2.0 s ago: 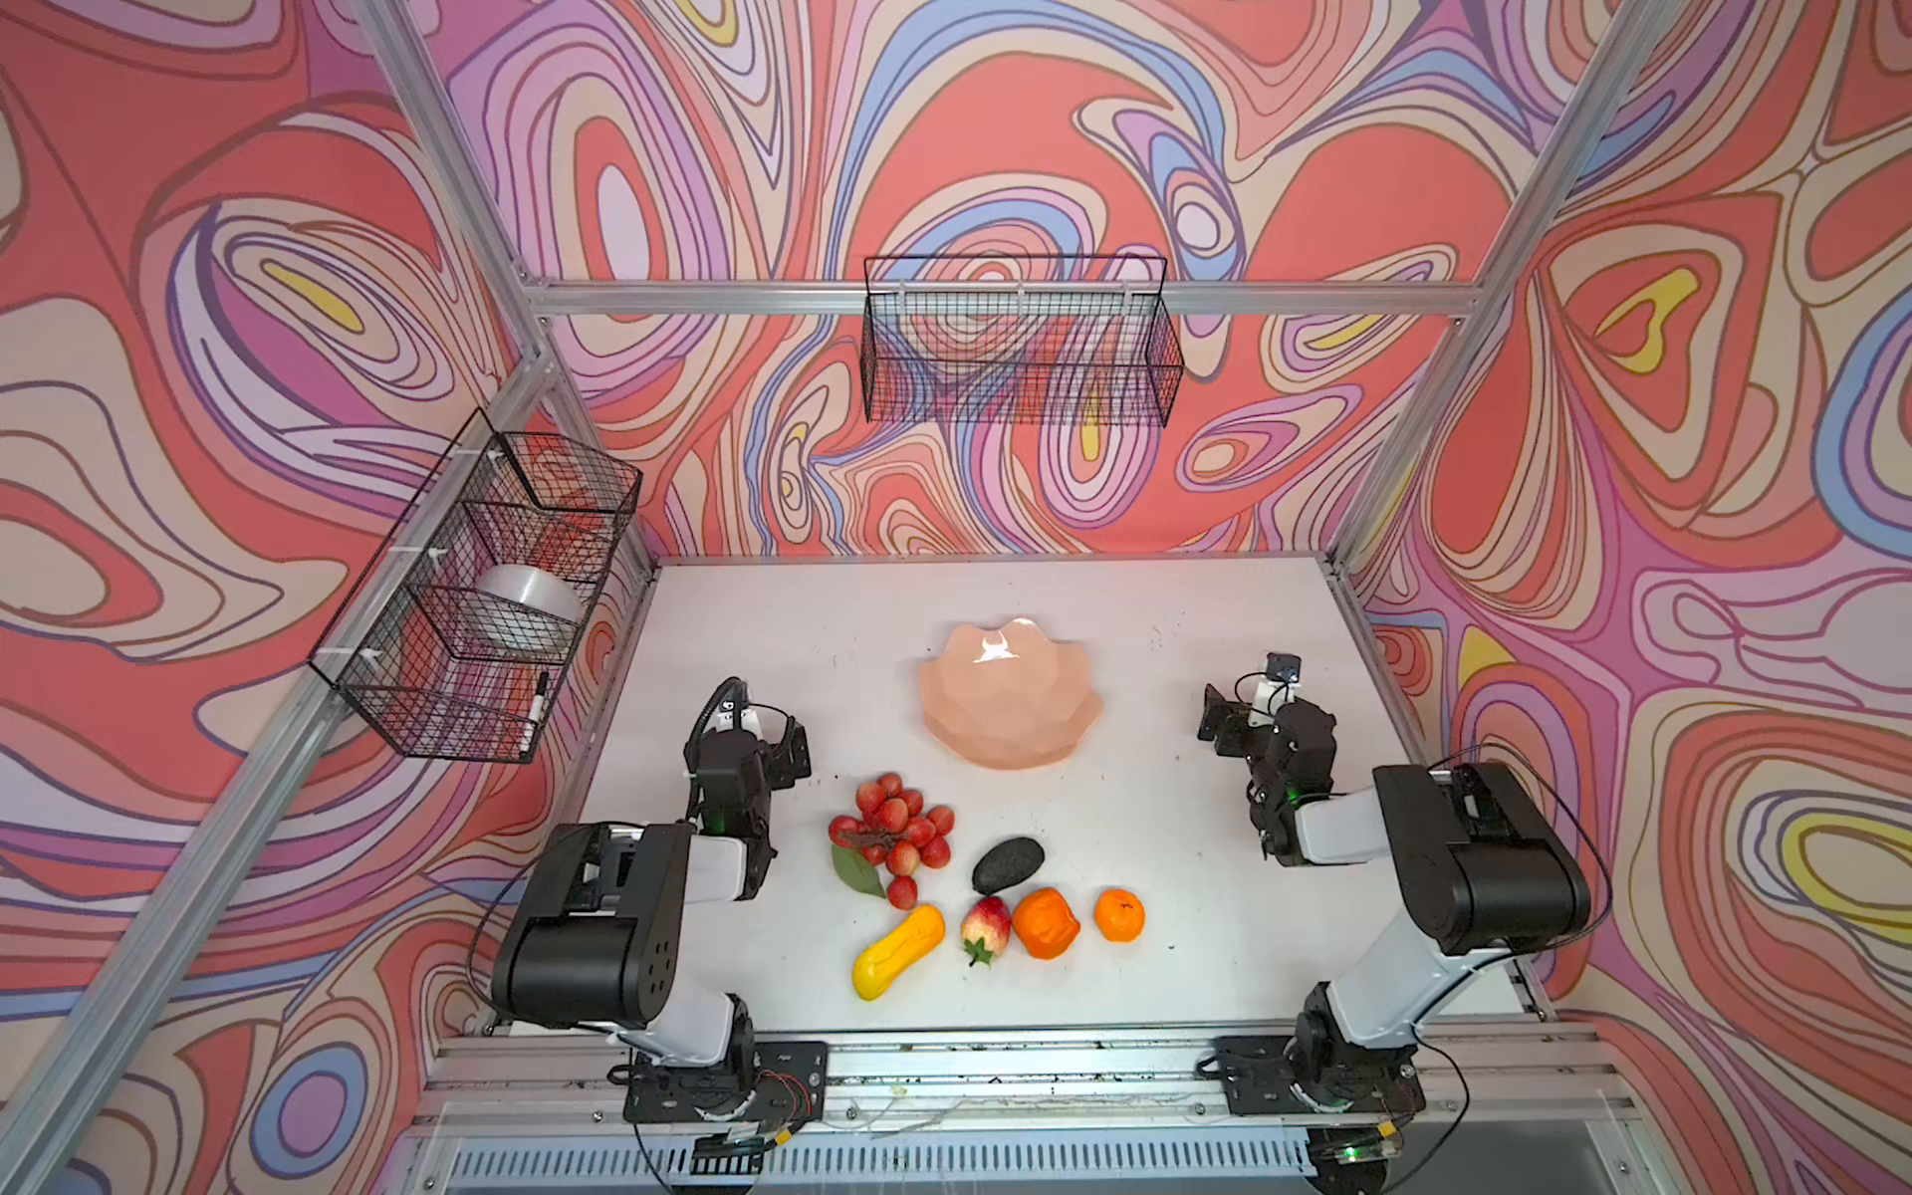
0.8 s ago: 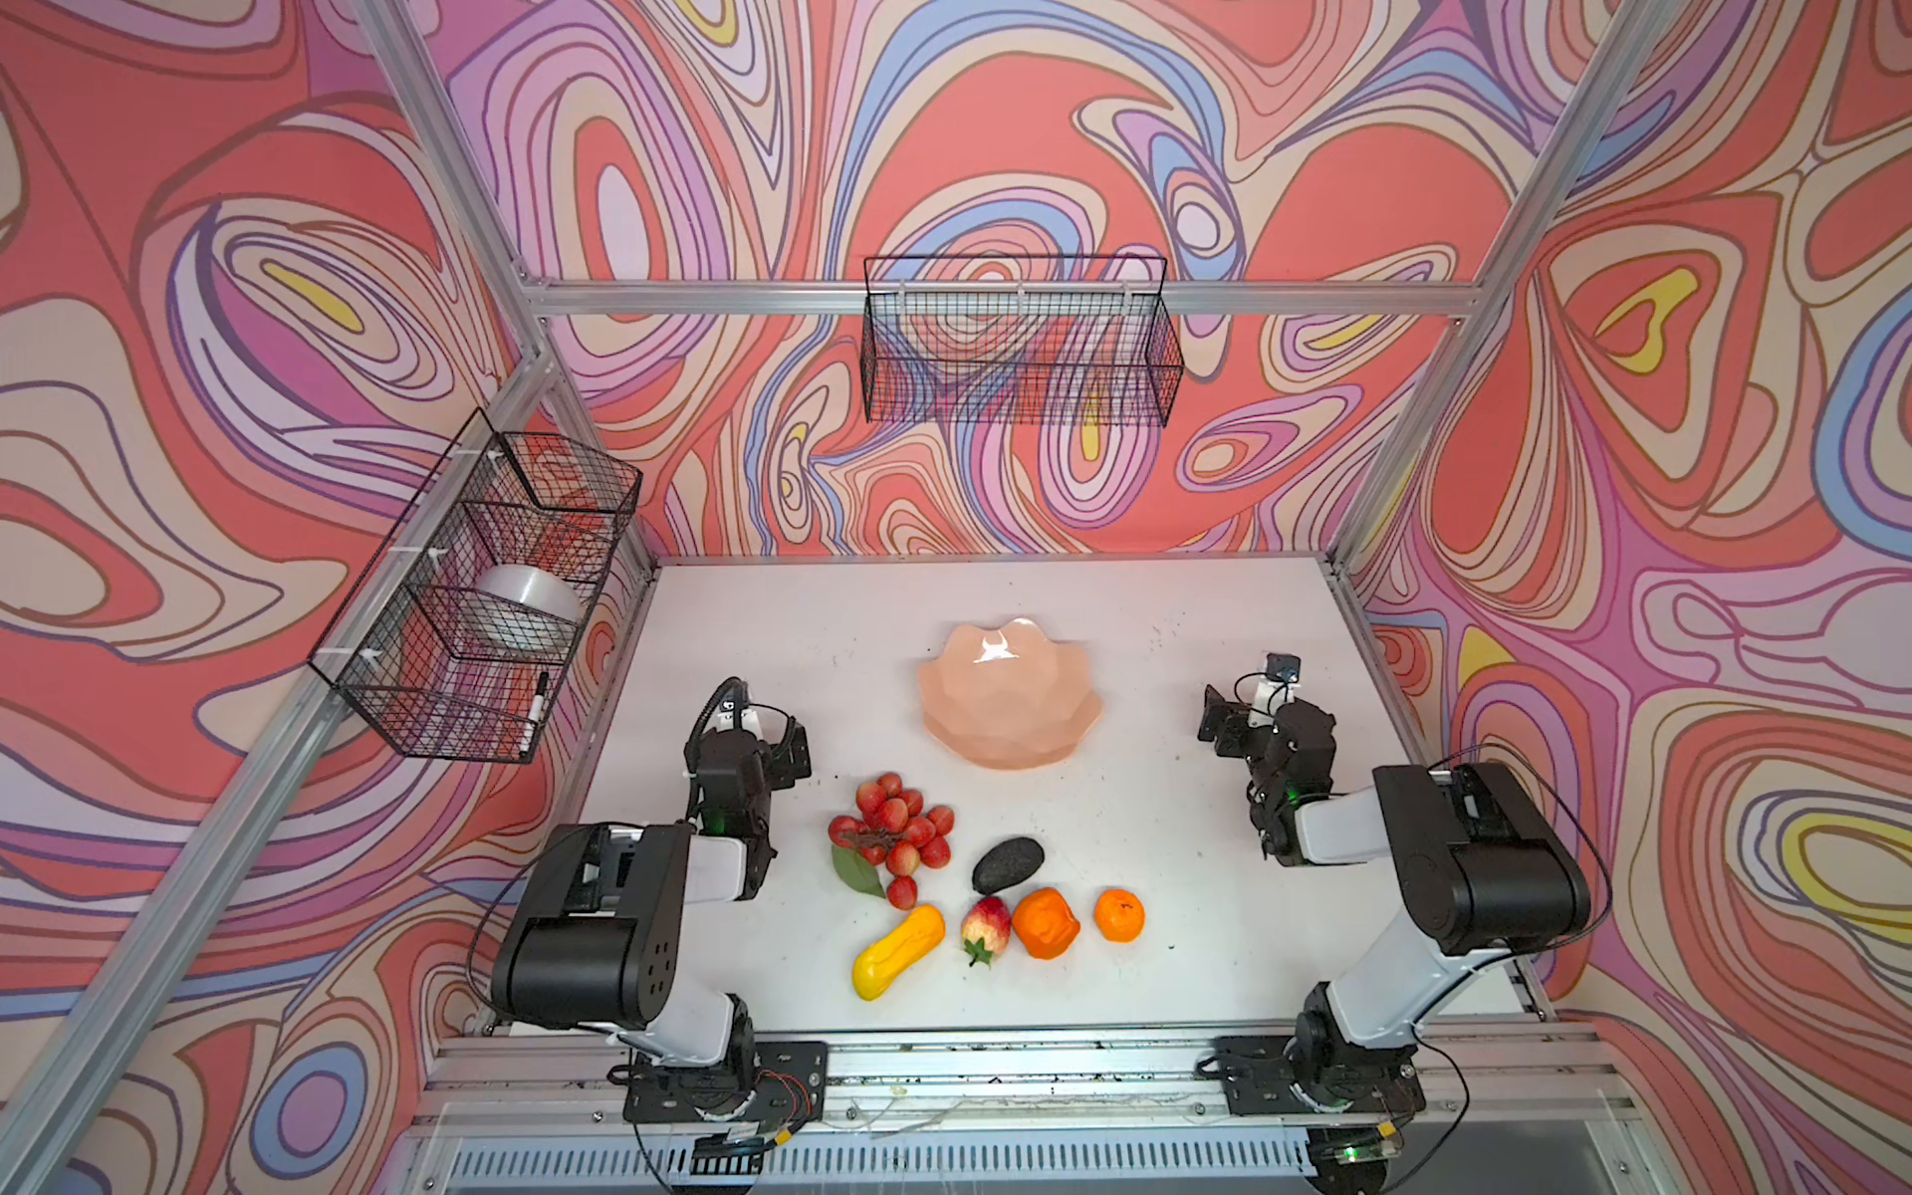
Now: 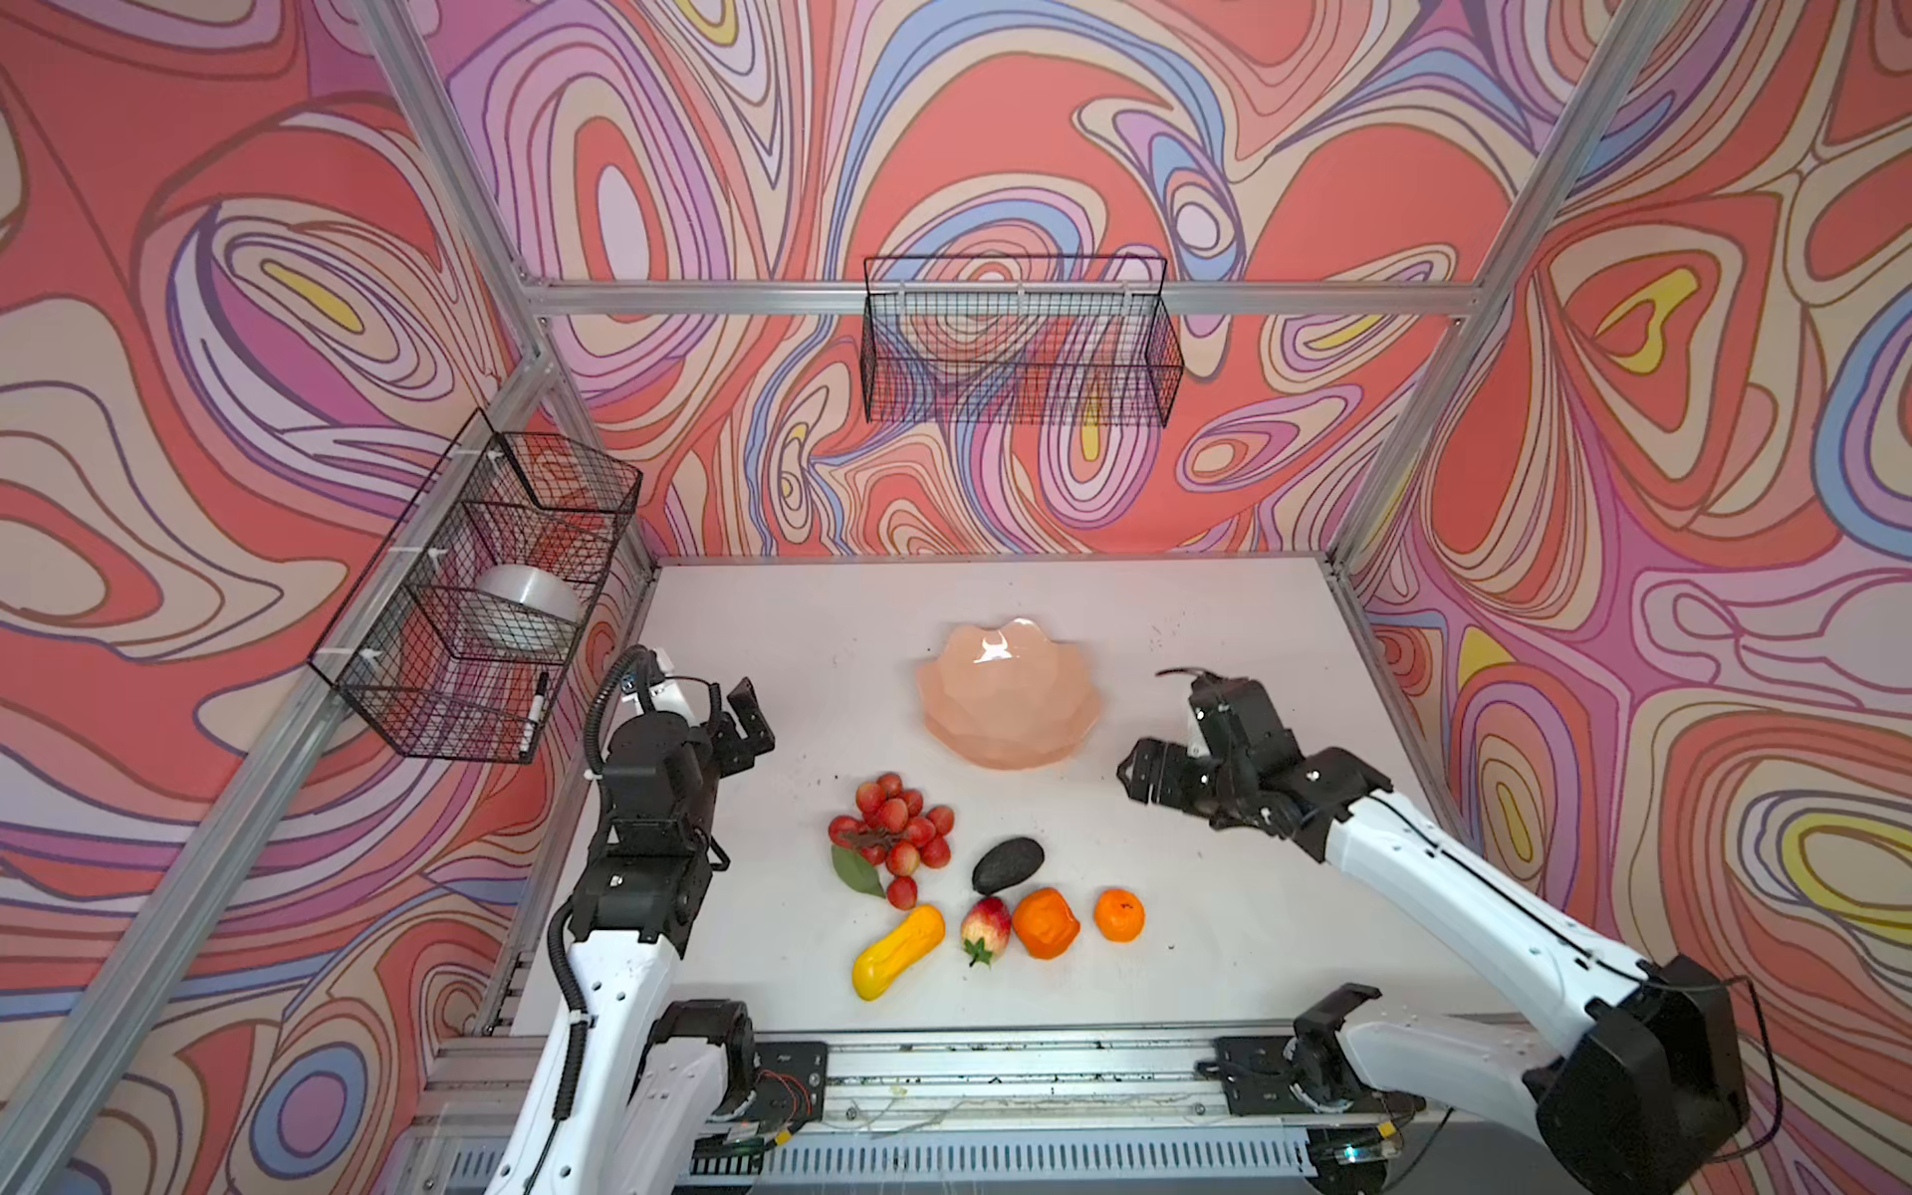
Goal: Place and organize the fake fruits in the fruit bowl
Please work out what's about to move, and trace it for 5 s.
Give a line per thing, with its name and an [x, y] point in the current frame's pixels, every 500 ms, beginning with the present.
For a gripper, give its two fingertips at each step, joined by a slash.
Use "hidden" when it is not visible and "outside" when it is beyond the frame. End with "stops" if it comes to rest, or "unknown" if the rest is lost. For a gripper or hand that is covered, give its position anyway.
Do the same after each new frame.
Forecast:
small orange: [1117, 914] [1117, 914] hidden hidden hidden hidden [998, 702] stops
long yellow fruit: [899, 950] [899, 950] [899, 950] [899, 950] [899, 950] [899, 950] [899, 950] [897, 950] [894, 935] [917, 844] [958, 706]
robot's left gripper: [665, 711]/[746, 684] [685, 714]/[764, 690] [684, 713]/[763, 689] [689, 714]/[767, 690] [727, 748]/[798, 732] [773, 803]/[832, 783] [840, 870]/[904, 870] [866, 924]/[931, 943] [883, 947]/[916, 955] [904, 826]/[930, 832] [960, 695]/[983, 698]
robot's right gripper: [1119, 773]/[1180, 788] [1114, 890]/[1176, 910] [1089, 912]/[1133, 927] [1054, 767]/[1094, 773] [984, 711]/[1017, 704] [979, 714]/[1018, 703] [1003, 656]/[1061, 651] [1077, 646]/[1140, 655] [1070, 638]/[1129, 648] [1057, 639]/[1110, 655] [1131, 676]/[1186, 700]

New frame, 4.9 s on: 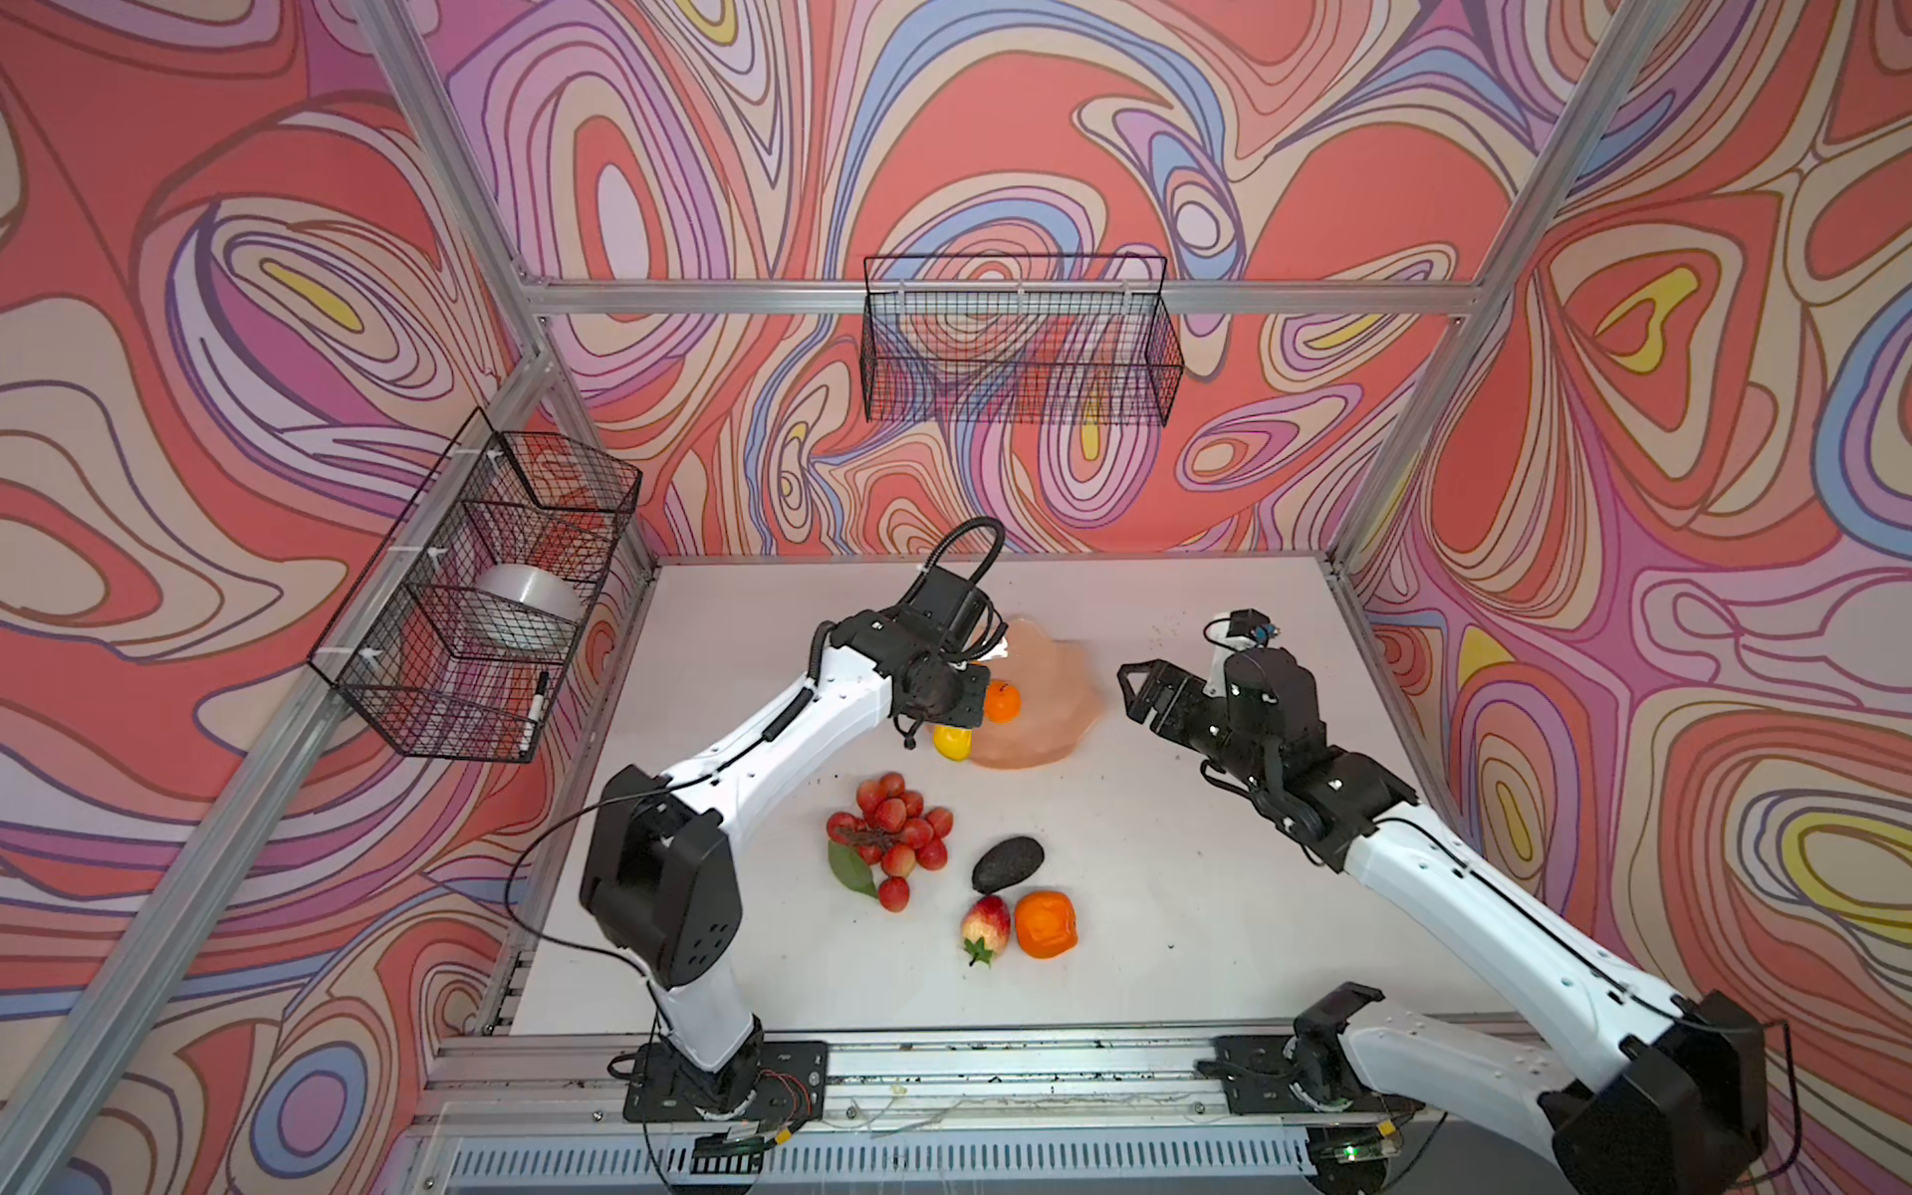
small orange: [998, 702] [1001, 702] [1025, 705] [1028, 705] [1028, 705] [1028, 705] [1028, 705] hidden hidden [1040, 696] [1040, 696]
long yellow fruit: [956, 708] [971, 693] [987, 701] [989, 702] [989, 702] [989, 702] [989, 702] [989, 702] [989, 696] stops
large orange: [1046, 923] [1046, 923] [1046, 923] [1046, 923] [1048, 921] [1062, 912] [1059, 821] [1025, 764] [1002, 732] stops
robot's left gripper: [952, 702]/[975, 706] [967, 687]/[989, 688] [951, 689]/[994, 691] [829, 622]/[902, 621] [753, 733]/[831, 713] [766, 741]/[841, 722] [796, 745]/[866, 733] [837, 823]/[888, 817] [883, 879]/[932, 878] [924, 920]/[978, 927] [959, 914]/[1019, 928]
robot's right gripper: [1122, 671]/[1177, 694] [1145, 691]/[1203, 715] [1138, 708]/[1198, 729] [1022, 872]/[1087, 861] [1018, 920]/[1080, 911] [1042, 907]/[1080, 906] [1084, 725]/[1115, 736] [1000, 701]/[1027, 704] [987, 722]/[1018, 726] [1016, 677]/[1064, 686] [1062, 678]/[1115, 690]

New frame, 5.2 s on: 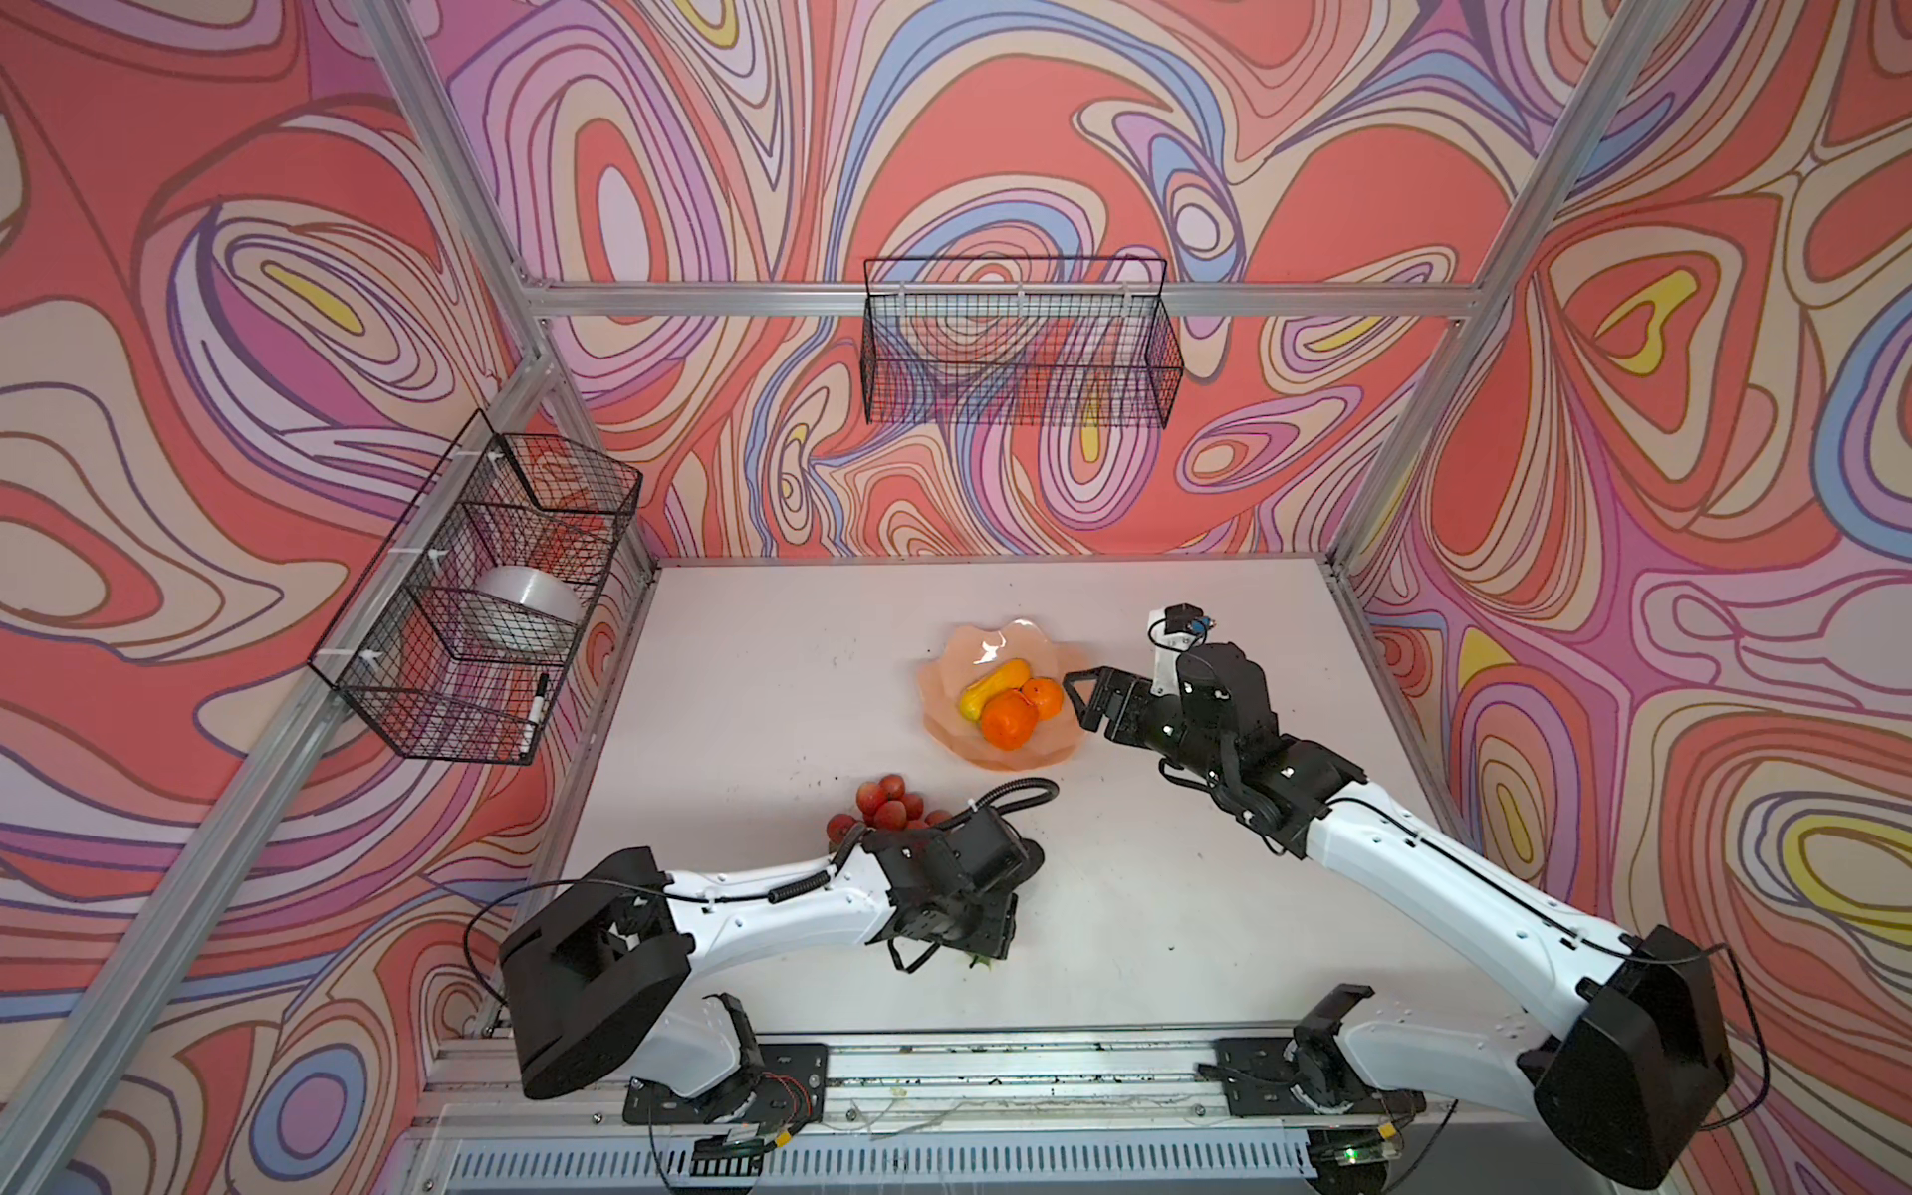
red-yellow peach with green leaf: [986, 929] [970, 876] [935, 732] hidden hidden [962, 720] stops
dark avocado: [1007, 863] [1007, 863] [1007, 863] [1007, 863] [1007, 863] [1007, 863] [1001, 865] [1031, 811] [1065, 740] [1058, 715] [1050, 716]
robot's left gripper: [964, 921]/[1011, 932] [955, 873]/[984, 880] [936, 705]/[965, 707] [953, 702]/[978, 701] [945, 705]/[991, 700] [815, 673]/[887, 665] [734, 762]/[814, 745] [721, 774]/[803, 756] [736, 804]/[812, 782] [770, 834]/[837, 811] [804, 842]/[862, 822]
robot's right gripper: [1067, 677]/[1120, 691] [1071, 679]/[1124, 695] [1096, 686]/[1151, 704] [1116, 718]/[1170, 740] [1106, 731]/[1162, 752] [1027, 830]/[1080, 850] [974, 839]/[1022, 866] [1001, 848]/[1023, 859] [1074, 691]/[1100, 701] [1047, 707]/[1071, 713] [1035, 699]/[1074, 713]

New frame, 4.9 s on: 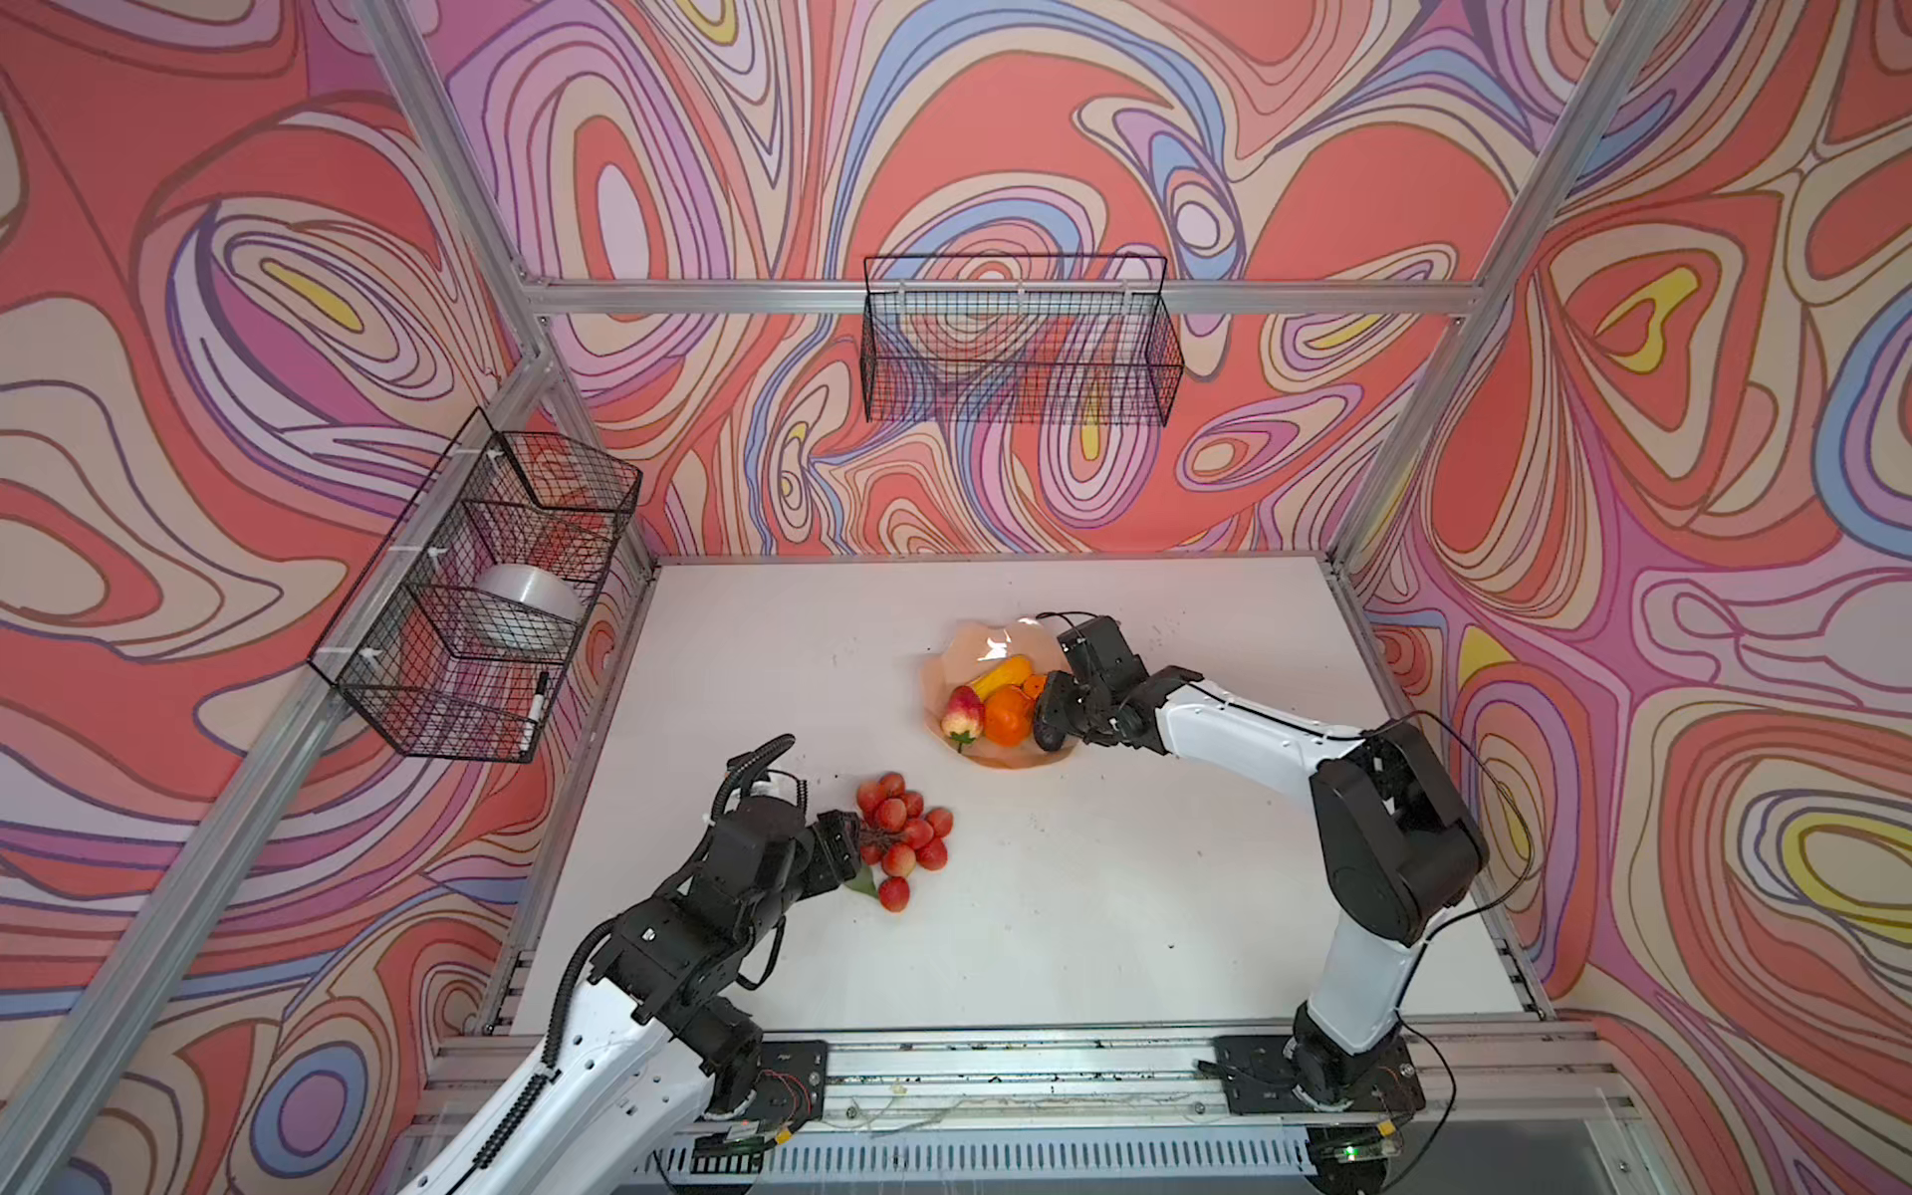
bunch of red lychees with leaf: [890, 836] [890, 836] [890, 836] [894, 822] [904, 779] [959, 690] [1029, 665] stops
robot's left gripper: [796, 841]/[855, 821] [826, 848]/[869, 834] [835, 832]/[872, 819] [851, 823]/[860, 820] [858, 792]/[861, 791] [944, 636]/[946, 635] [1014, 619]/[1015, 619] [1011, 634]/[1020, 633] [978, 644]/[1029, 635] [829, 588]/[911, 589] [691, 782]/[767, 767]
robot's right gripper: [1037, 704]/[1071, 716] [1059, 635]/[1105, 655] [1084, 665]/[1141, 687] [1101, 668]/[1161, 691] [1107, 674]/[1169, 698] [1140, 702]/[1203, 728] [1166, 720]/[1229, 749] [1156, 725]/[1221, 753] [1161, 717]/[1227, 744] [1219, 695]/[1292, 718] [1237, 704]/[1306, 721]

